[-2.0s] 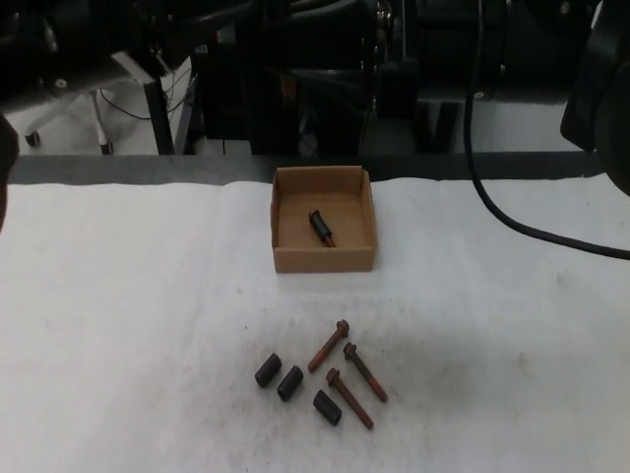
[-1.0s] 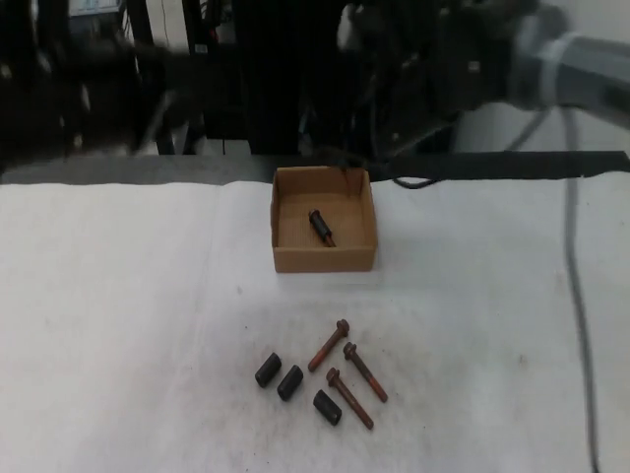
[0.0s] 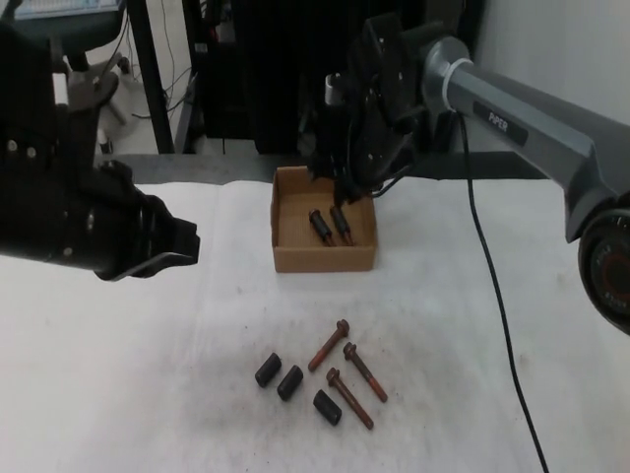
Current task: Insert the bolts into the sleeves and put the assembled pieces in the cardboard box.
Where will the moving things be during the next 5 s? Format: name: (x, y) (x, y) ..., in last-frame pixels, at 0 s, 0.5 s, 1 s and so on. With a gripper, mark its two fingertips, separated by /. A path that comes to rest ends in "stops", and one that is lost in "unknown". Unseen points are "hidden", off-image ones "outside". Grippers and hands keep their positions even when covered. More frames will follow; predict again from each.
rusty bolt: (329, 346) (329, 346) (329, 346) (329, 346) (329, 346) (329, 346) (331, 344) (330, 328) (299, 77) (162, 275) (144, 304)
left gripper: (198, 244)/(195, 226) (277, 258)/(282, 236) (310, 270)/(293, 262) (332, 329)/(315, 316) (341, 346)/(326, 333) (340, 347)/(325, 335) (341, 345)/(330, 336) (341, 330)/(330, 321) (313, 71)/(298, 61) (176, 264)/(169, 246) (160, 300)/(156, 279)
right gripper: (336, 200)/(354, 194) (400, 113)/(420, 106) (549, 123)/(567, 65) (548, 283)/(552, 251) (546, 347)/(544, 325) (545, 347)/(543, 324) (545, 347)/(543, 324) (545, 347)/(543, 324) (469, 268)/(469, 243) (330, 371)/(346, 360) (321, 365)/(343, 354)

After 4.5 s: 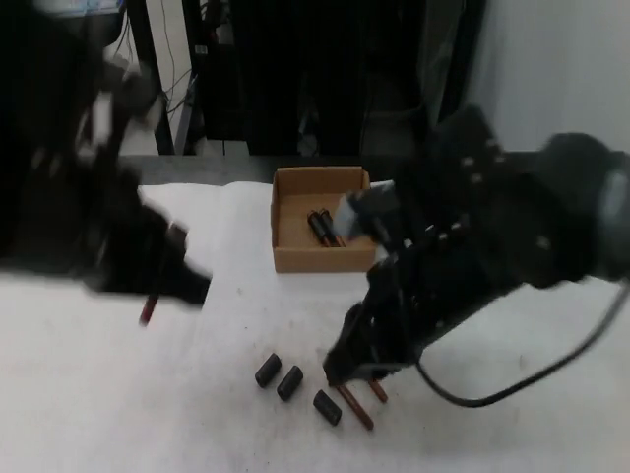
rusty bolt: (162, 275) (144, 304) (134, 317) (136, 311) (136, 311) (136, 311) (136, 311) (162, 234) (206, 106) (241, 3) hidden
black sleeve: (327, 407) (327, 407) (327, 407) (327, 407) (327, 407) (327, 407) hidden hidden hidden (285, 77) (258, 57)
left gripper: (176, 264)/(169, 246) (160, 300)/(156, 279) (151, 318)/(149, 295) (153, 312)/(151, 290) (153, 312)/(151, 290) (153, 312)/(151, 290) (153, 312)/(151, 290) outside outside outside outside
right gripper: (330, 371)/(346, 360) (321, 365)/(343, 354) (318, 366)/(343, 354) (315, 371)/(341, 357) (313, 389)/(338, 375) (318, 409)/(341, 396) (320, 409)/(338, 398) (310, 332)/(327, 316) (292, 203)/(311, 178) (272, 95)/(293, 65) (243, 75)/(265, 48)

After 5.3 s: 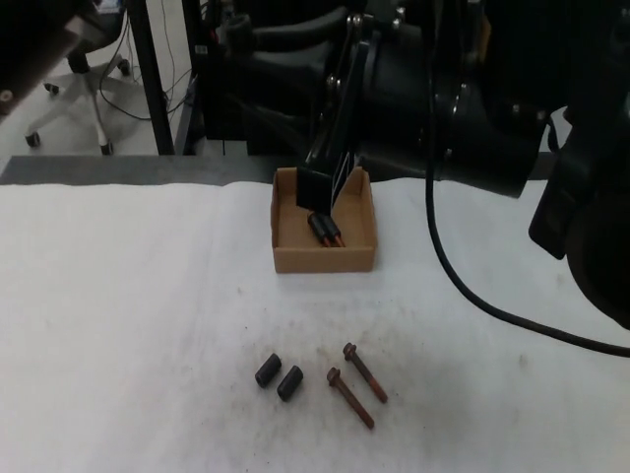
rusty bolt: hidden (222, 2) hidden hidden (240, 2) (239, 2) (239, 1) (238, 2) (237, 2) (239, 3) (242, 6)
black sleeve: (241, 45) (235, 35) (245, 81) (238, 38) (241, 37) (254, 32) (255, 31) (252, 35) stops
right gripper: (225, 63)/(249, 38) (219, 56)/(245, 30) (231, 101)/(255, 75) (224, 59)/(248, 33) (226, 55)/(250, 30) (239, 47)/(263, 22) (241, 50)/(265, 24) (239, 55)/(262, 30) stops

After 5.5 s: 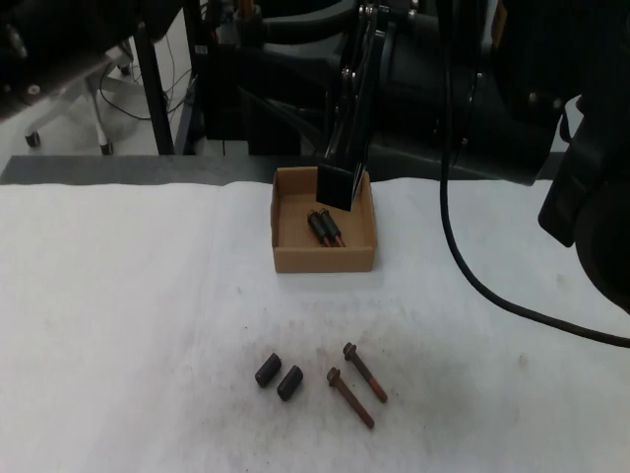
rusty bolt: (245, 8) (257, 67) (338, 81) (327, 158) (333, 192) hidden hidden hidden hidden hidden hidden
black sleeve: (252, 36) (252, 38) (333, 65) (324, 147) (330, 181) hidden hidden hidden hidden hidden hidden
rusty bolt: (365, 372) (365, 372) (365, 372) (365, 372) (365, 372) (365, 372) (365, 372) (365, 372) (365, 372) (366, 369) (374, 343)
left gripper: outside outside outside (209, 47)/(200, 20) (214, 75)/(207, 47) (209, 136)/(204, 111) (204, 197)/(202, 175) (211, 264)/(206, 241) (225, 335)/(215, 310) (228, 347)/(217, 322) (234, 347)/(221, 323)
right gripper: (238, 56)/(262, 31) (237, 58)/(262, 33) (323, 77)/(341, 57) (317, 151)/(332, 144) (323, 185)/(339, 178) (333, 256)/(351, 247) (343, 327)/(364, 316) (348, 356)/(369, 342) (350, 357)/(370, 341) (354, 362)/(371, 349) (364, 344)/(378, 336)

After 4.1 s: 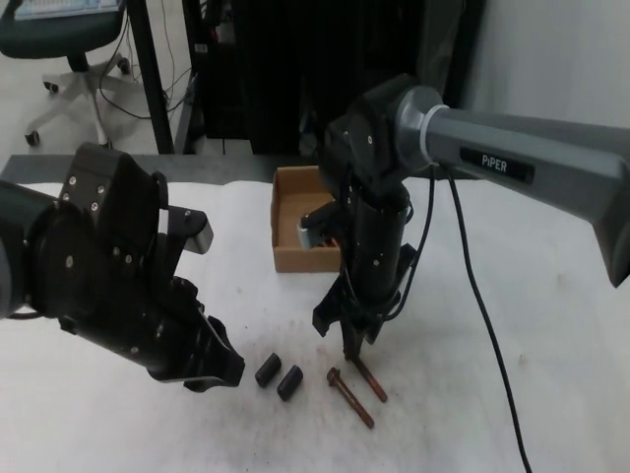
rusty bolt: (365, 372) (366, 368) (380, 321) (412, 213) (449, 148) (465, 134) (465, 134) (466, 135) (467, 135) (429, 56) hidden
black sleeve: (268, 370) (268, 370) (268, 370) (268, 370) (268, 370) (268, 370) (268, 370) (269, 371) (269, 360) (273, 182) (275, 57)
left gripper: (228, 349)/(217, 323) (228, 347)/(217, 321) (239, 348)/(226, 325) (267, 352)/(248, 336) (278, 362)/(256, 347) (276, 371)/(254, 355) (278, 380)/(256, 364) (277, 381)/(259, 366) (276, 371)/(259, 357) (280, 195)/(267, 177) (282, 70)/(272, 50)
right gripper: (350, 358)/(370, 341) (355, 363)/(371, 351) (370, 322)/(384, 314) (402, 210)/(417, 204) (438, 141)/(454, 135) (454, 125)/(470, 119) (454, 126)/(470, 120) (455, 126)/(471, 120) (456, 126)/(471, 120) outside outside

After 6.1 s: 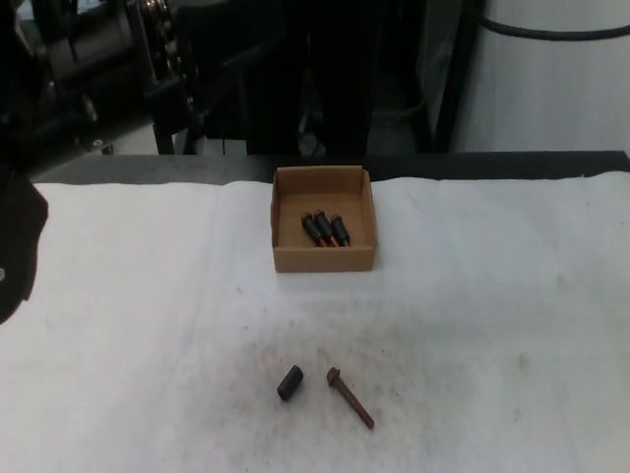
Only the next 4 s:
black sleeve: (270, 12) (275, 25) (275, 27) (275, 26) (277, 22) (280, 18) (280, 15) (279, 11) (277, 8)
left gripper: (280, 28)/(268, 10) (287, 47)/(270, 18) (287, 48)/(270, 20) (288, 48)/(270, 19) (290, 44)/(272, 15) (292, 40)/(275, 11) (291, 35)/(275, 7) (290, 30)/(274, 4) (287, 25)/(272, 2)

